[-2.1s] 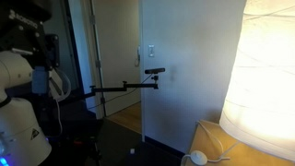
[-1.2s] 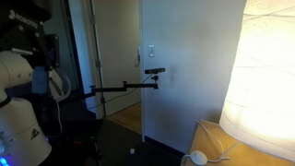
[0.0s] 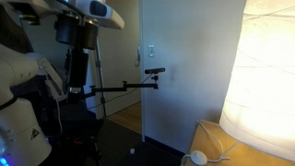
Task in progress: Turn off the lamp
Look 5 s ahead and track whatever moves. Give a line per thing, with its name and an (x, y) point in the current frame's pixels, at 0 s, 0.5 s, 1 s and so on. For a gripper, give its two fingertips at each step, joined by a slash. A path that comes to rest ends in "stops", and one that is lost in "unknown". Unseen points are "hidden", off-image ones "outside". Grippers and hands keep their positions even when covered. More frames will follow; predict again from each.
gripper: (74, 103)/(71, 91) (95, 96)/(79, 86) (107, 89)/(88, 83) (120, 83)/(102, 79) (123, 83)/(105, 79) (122, 88)/(104, 84) (134, 96)/(116, 91) (143, 103)/(125, 97) (157, 101)/(140, 97) (174, 99)/(156, 98) (178, 108)/(161, 106)

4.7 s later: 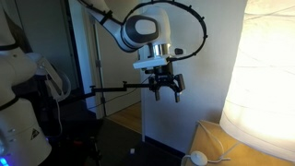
gripper: (178, 102)/(159, 100) (170, 112)/(155, 107) (159, 114)/(149, 103) (164, 112)/(153, 102) (163, 112)/(153, 102) (169, 118)/(158, 108) (181, 126)/(169, 116) (197, 132)/(184, 122) (203, 136)/(190, 124) (205, 137)/(193, 124) (204, 136)/(193, 123)

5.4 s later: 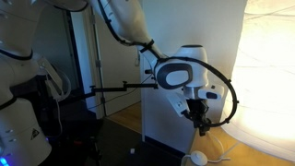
gripper: (203, 136)/(197, 128) (200, 133)/(200, 133) (200, 141)/(200, 141) (199, 146)/(199, 146) (194, 148)/(194, 148) (190, 145)/(190, 145) (191, 144)/(191, 144) (194, 146)/(193, 146) (199, 147)/(198, 147) (202, 145)/(202, 145) (193, 98)/(193, 98)

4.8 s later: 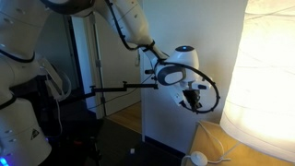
gripper: (195, 113)/(195, 113) (193, 87)/(192, 87) (192, 88)/(192, 87) (192, 88)/(192, 87) (192, 88)/(192, 87) (197, 95)/(197, 95) (201, 108)/(201, 108) (197, 115)/(197, 114) (196, 122)/(196, 122) (193, 127)/(193, 127) (195, 131)/(195, 131)

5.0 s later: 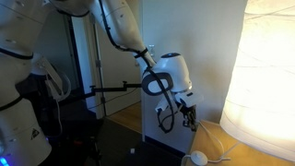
gripper: (195, 131)/(195, 131) (195, 131)/(195, 131) (195, 131)/(195, 131) (197, 139)/(197, 139) (195, 144)/(195, 144) (194, 144)/(194, 144) (195, 141)/(195, 141) (195, 141)/(195, 141) (195, 142)/(195, 142) (195, 146)/(195, 146) (198, 149)/(198, 149)

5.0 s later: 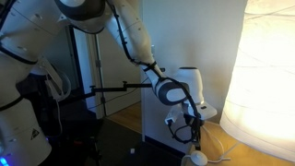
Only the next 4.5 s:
gripper: (198, 149)/(198, 149) (200, 152)/(200, 151) (200, 152)/(200, 152) (200, 152)/(200, 152) (199, 153)/(199, 152) (198, 154)/(198, 154) stops

